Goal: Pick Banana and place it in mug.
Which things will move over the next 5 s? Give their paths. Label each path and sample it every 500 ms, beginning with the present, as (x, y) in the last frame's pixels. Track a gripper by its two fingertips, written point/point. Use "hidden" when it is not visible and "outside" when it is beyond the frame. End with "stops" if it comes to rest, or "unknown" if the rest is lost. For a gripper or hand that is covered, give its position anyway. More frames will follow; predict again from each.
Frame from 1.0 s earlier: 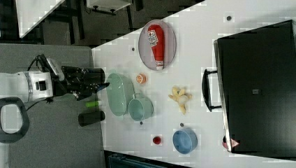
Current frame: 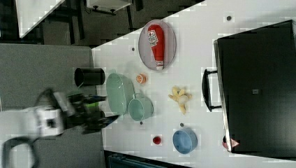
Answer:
yellow peeled toy banana: (181, 99) (181, 99) (181, 99) (181, 98) (180, 97) (178, 97) (169, 102) (142, 107) (130, 113) (118, 119) (114, 119)
black two-finger gripper: (106, 98)/(119, 116) (130, 97)/(144, 109) (154, 96)/(169, 103) (170, 94)/(183, 99) (175, 94)/(183, 98) (176, 96)/(182, 97) (166, 100)/(171, 102) (139, 105)/(142, 107) (126, 111)/(130, 114) (114, 117)/(118, 120) (110, 118)/(114, 120)

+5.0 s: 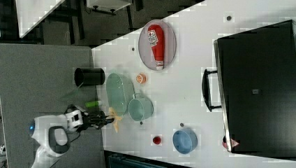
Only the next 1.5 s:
yellow peeled toy banana: (115, 119) (138, 112) (139, 111) (140, 109)
black two-finger gripper: (111, 117)/(115, 120) (122, 113)/(128, 120) (109, 107)/(116, 119) (96, 101)/(104, 118)

